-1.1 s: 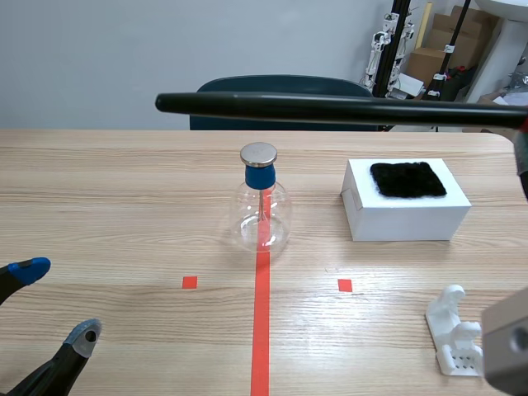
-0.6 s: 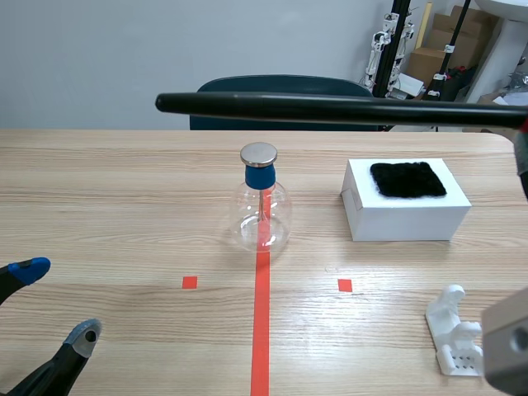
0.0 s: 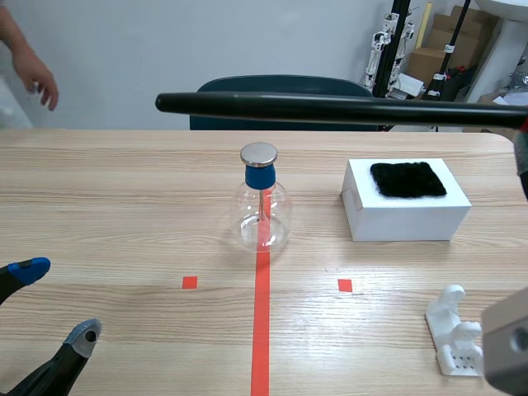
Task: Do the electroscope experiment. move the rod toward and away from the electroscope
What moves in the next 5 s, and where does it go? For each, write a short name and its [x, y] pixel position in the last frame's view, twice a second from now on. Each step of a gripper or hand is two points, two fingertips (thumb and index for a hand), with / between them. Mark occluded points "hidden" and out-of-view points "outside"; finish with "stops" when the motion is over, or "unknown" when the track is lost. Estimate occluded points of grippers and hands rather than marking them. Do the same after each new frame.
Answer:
black rod with red tape: [351, 110] [367, 49] [399, 34] [431, 18] [407, 22] [401, 61] [394, 78] [390, 80] hidden hidden [363, 100]
hand on the left: outside outside outside [23, 90]/[26, 104] [42, 87]/[43, 102] [50, 80]/[51, 95] [55, 78]/[56, 94] [59, 80]/[59, 94] [18, 87]/[19, 100] outside outside
hand on the right: [31, 92]/[51, 110] [88, 97]/[98, 109] [141, 89]/[151, 98] [193, 82]/[203, 86] [198, 81]/[206, 86] [207, 84]/[217, 89] [210, 84]/[221, 89] [208, 84]/[219, 89] [191, 91]/[203, 93] [135, 100]/[144, 106] [88, 107]/[95, 115]
robot's right gripper: outside outside outside outside [440, 15]/[445, 1] [420, 60]/[421, 50] [407, 75]/[407, 66] [406, 76]/[406, 67] outside outside [499, 97]/[515, 78]

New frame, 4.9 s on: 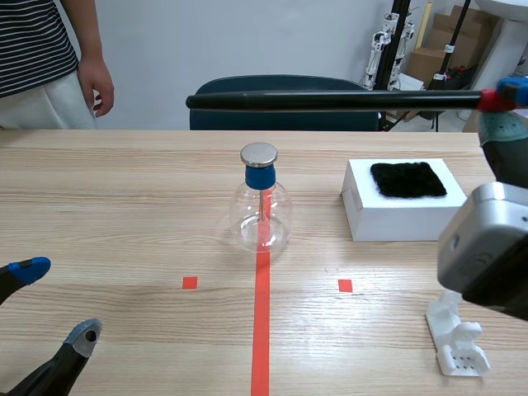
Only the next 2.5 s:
hand on the right: [90, 107]/[97, 116] [67, 107]/[72, 114] [0, 107]/[1, 116] outside outside outside

